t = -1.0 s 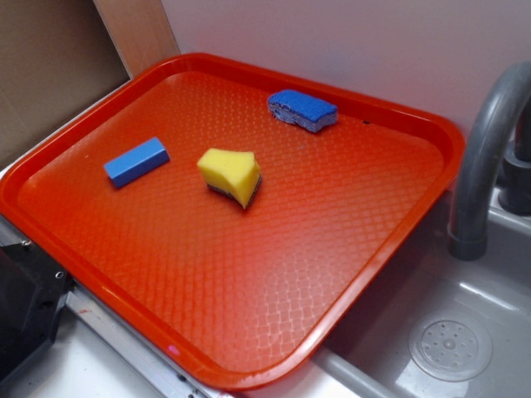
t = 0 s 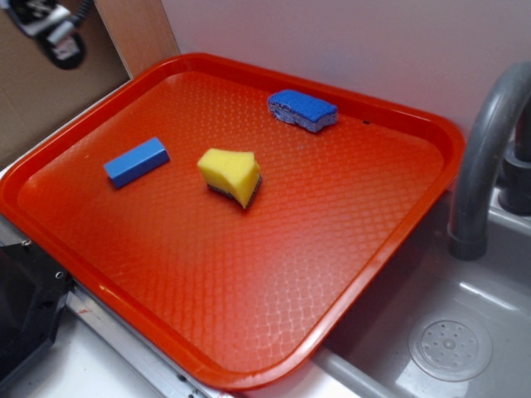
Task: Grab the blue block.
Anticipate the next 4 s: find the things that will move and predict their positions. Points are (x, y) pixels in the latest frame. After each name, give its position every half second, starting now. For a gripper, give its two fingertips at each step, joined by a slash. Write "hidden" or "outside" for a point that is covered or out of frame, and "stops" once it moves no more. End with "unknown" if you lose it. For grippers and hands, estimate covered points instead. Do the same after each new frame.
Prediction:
blue block: (137, 163) (137, 163) (137, 163) (137, 163) (137, 164) (137, 165) (138, 167) (132, 144) (112, 51)
robot's right gripper: (48, 27)/(76, 48) (96, 43)/(123, 69) (114, 65)/(140, 94) (121, 90)/(144, 120) (133, 124)/(153, 155) (136, 145)/(153, 177) (140, 149)/(153, 175) (139, 141)/(153, 167) (109, 36)/(132, 58)

